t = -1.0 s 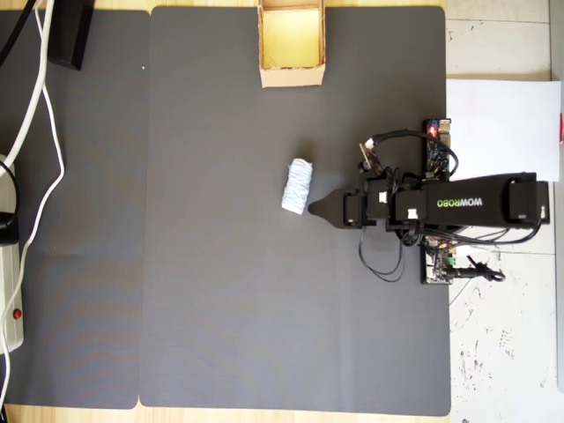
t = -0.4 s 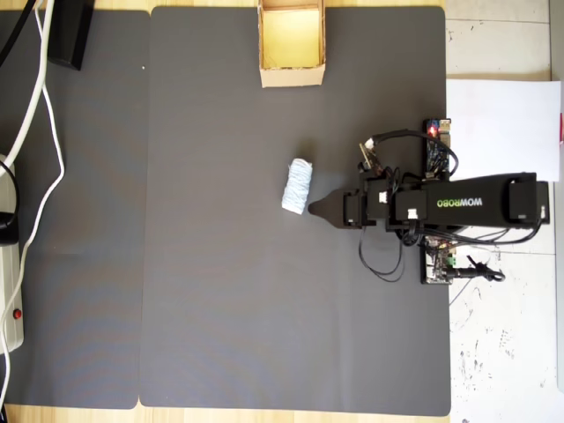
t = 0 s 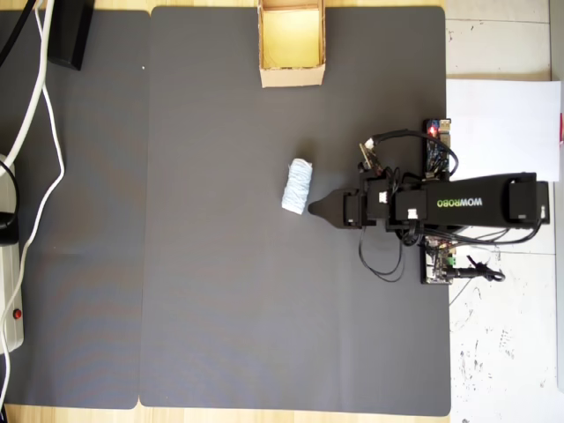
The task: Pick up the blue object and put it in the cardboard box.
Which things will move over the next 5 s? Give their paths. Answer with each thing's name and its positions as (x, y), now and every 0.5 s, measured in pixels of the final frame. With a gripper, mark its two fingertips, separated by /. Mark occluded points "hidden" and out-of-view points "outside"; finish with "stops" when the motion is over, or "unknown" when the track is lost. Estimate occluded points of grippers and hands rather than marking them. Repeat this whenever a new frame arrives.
light blue twine spool: (297, 186) (297, 186) (297, 186) (297, 186) (297, 186) (297, 186) (297, 186) (295, 185) (291, 183) (288, 180) (285, 168)
black robot gripper: (308, 209)/(312, 209) (308, 209)/(312, 209) (308, 209)/(312, 209) (308, 209)/(312, 209) (308, 207)/(312, 207) (306, 203)/(313, 204) (295, 189)/(314, 195) (287, 184)/(308, 189) (278, 179)/(302, 186) (276, 176)/(297, 183) (271, 165)/(292, 173)

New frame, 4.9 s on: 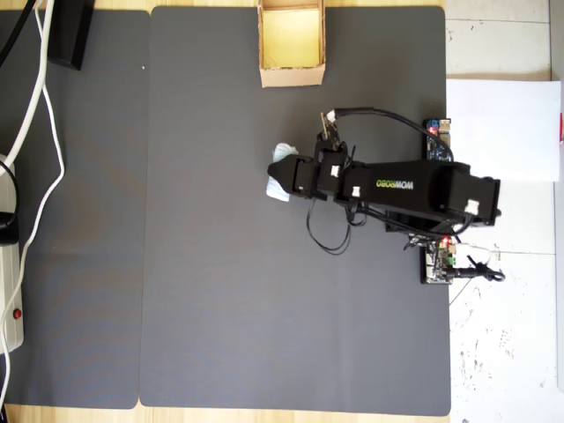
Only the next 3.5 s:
light blue twine spool: (282, 172) (297, 152) (288, 72) (297, 30) (293, 49) stops
black robot gripper: (268, 169)/(290, 176) (284, 146)/(299, 158) (279, 55)/(287, 78) (288, 5)/(297, 37) (287, 0)/(293, 34) (281, 107)/(291, 132) (292, 144)/(300, 160) (304, 182)/(309, 189)

